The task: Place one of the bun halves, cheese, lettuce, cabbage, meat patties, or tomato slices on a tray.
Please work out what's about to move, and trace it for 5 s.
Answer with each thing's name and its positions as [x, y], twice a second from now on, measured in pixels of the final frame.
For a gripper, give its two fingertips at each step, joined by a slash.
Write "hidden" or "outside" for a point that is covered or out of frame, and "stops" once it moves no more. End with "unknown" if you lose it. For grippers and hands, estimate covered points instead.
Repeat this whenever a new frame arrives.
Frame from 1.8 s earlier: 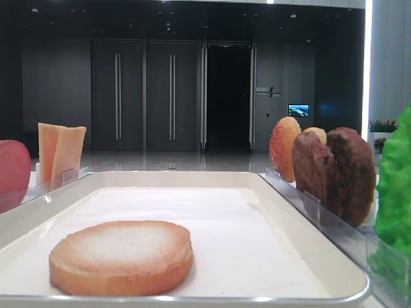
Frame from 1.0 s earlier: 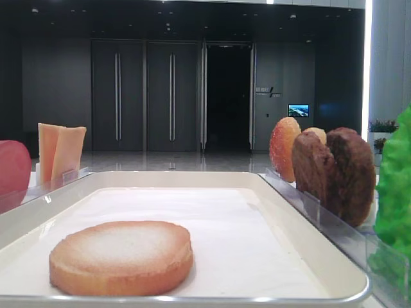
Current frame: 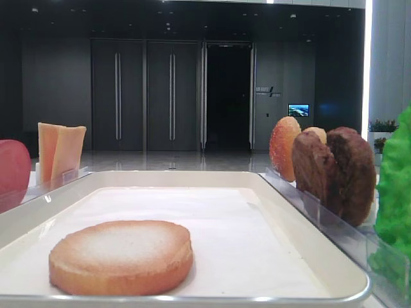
green lettuce leaf: [403, 181] [403, 181] [403, 181] [403, 181] [403, 181] [404, 179] [403, 166] [382, 115] [317, 69] [230, 51] [143, 33]
black robot gripper: outside outside outside [397, 62]/[410, 62] [403, 92]/[410, 93] [409, 113]/[410, 115] [410, 102]/[410, 104] [389, 53]/[395, 55] outside outside outside

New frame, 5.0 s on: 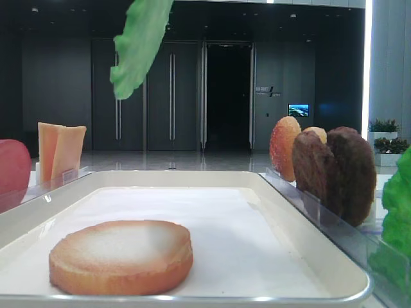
green lettuce leaf: [143, 33] [79, 90] [48, 140] [65, 179] [79, 200] [88, 195] [98, 199] [110, 217] [118, 228] [125, 239] [128, 244]
black robot gripper: outside outside [84, 74]/[89, 92] [99, 117]/[108, 133] [111, 141]/[123, 156] [122, 138]/[133, 153] [125, 136]/[150, 157] [119, 134]/[175, 171] outside outside outside

